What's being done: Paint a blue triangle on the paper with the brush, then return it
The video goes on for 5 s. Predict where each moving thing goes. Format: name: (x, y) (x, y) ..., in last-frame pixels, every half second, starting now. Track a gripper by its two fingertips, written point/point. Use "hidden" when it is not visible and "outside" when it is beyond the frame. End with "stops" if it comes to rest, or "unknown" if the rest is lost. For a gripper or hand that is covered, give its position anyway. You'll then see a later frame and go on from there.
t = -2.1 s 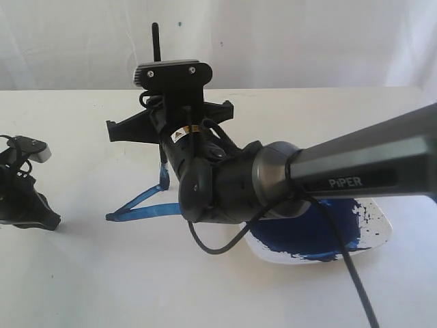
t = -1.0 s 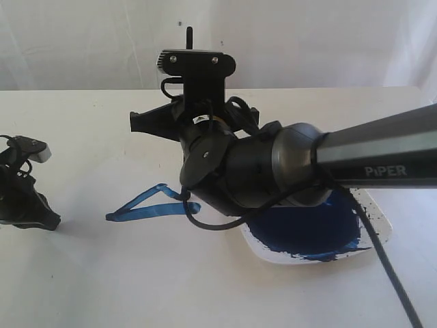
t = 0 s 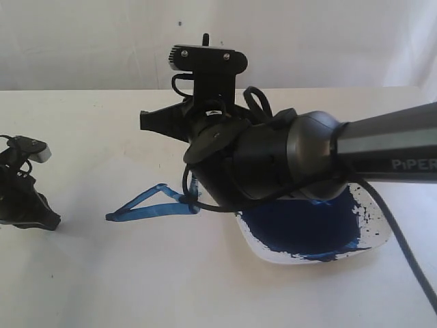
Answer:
black paintbrush: (199, 120) (201, 121) (252, 87) (303, 53) (354, 19) (337, 27) (336, 53) (365, 115) (348, 129) (340, 144) (340, 164)
robot's left gripper: (53, 190)/(55, 190) (53, 190)/(55, 190) (53, 190)/(55, 190) (55, 173)/(57, 174) (34, 111)/(36, 112) (30, 107)/(33, 108) (32, 102)/(35, 102) (38, 94)/(40, 94) (109, 119)/(111, 120) (135, 112)/(136, 113) (139, 115)/(140, 117)
robot's right gripper: (195, 106)/(204, 106) (198, 105)/(207, 105) (204, 93)/(213, 94) (257, 16)/(268, 14) outside outside (397, 18)/(400, 25) (395, 82)/(398, 89) (369, 115)/(370, 122) (365, 117)/(366, 124) (359, 144)/(360, 151)

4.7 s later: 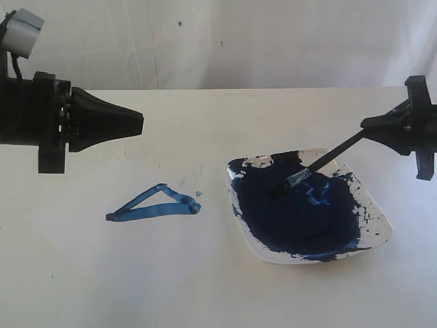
black paintbrush: (339, 149) (340, 172) (340, 181) (340, 187) stops
robot's right gripper: (363, 127)/(365, 134) (364, 153)/(366, 160) (367, 160)/(370, 166) (364, 169)/(367, 176) (362, 156)/(367, 176) (391, 127)/(391, 133) (360, 38)/(360, 38) outside outside stops

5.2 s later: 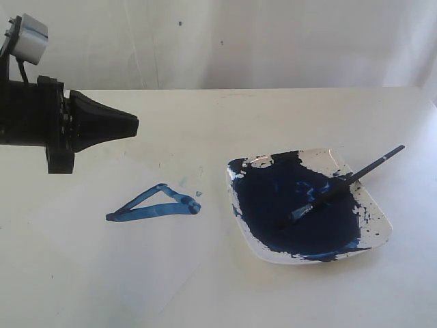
robot's left gripper: (129, 112)/(131, 113) (129, 112)/(131, 113) (129, 112)/(131, 114) (129, 112)/(131, 114) (129, 112)/(131, 114) (105, 82)/(107, 84) outside stops

